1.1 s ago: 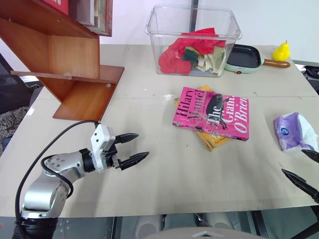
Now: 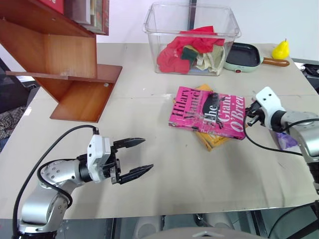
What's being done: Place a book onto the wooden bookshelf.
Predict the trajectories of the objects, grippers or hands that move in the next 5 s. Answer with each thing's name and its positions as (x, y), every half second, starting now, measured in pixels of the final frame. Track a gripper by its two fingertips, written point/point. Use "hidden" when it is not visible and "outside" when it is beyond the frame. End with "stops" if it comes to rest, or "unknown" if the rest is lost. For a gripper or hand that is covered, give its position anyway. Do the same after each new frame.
pink book: (207, 113) (196, 111) (196, 112) (194, 113) (201, 114) (201, 112) (189, 89) (170, 52) (145, 16) (67, 34) (77, 60)
left gripper: (146, 140)/(154, 165) (147, 135)/(156, 160) (159, 135)/(171, 149) (174, 134)/(178, 132) (182, 133)/(185, 117) (188, 122)/(189, 111) (177, 96)/(178, 93) (158, 60)/(161, 63) (129, 14)/(128, 24) (56, 31)/(54, 41) (68, 55)/(66, 63)
right gripper: (238, 113)/(240, 120) (228, 114)/(229, 121) (262, 131)/(252, 144) (267, 139)/(255, 173) (269, 141)/(254, 174) (271, 142)/(255, 175) (265, 135)/(249, 166) (254, 121)/(239, 150) (238, 112)/(228, 140) (222, 102)/(215, 128) (226, 92)/(216, 122)

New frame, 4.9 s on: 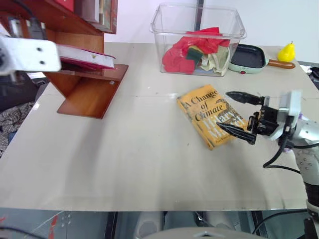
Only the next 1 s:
pink book: (75, 57) (86, 70) (74, 70)
left gripper: (66, 53)/(64, 61) (78, 64)/(76, 72) (84, 61)/(96, 98)
right gripper: (225, 93)/(216, 123) (230, 86)/(218, 118) (231, 86)/(221, 118)

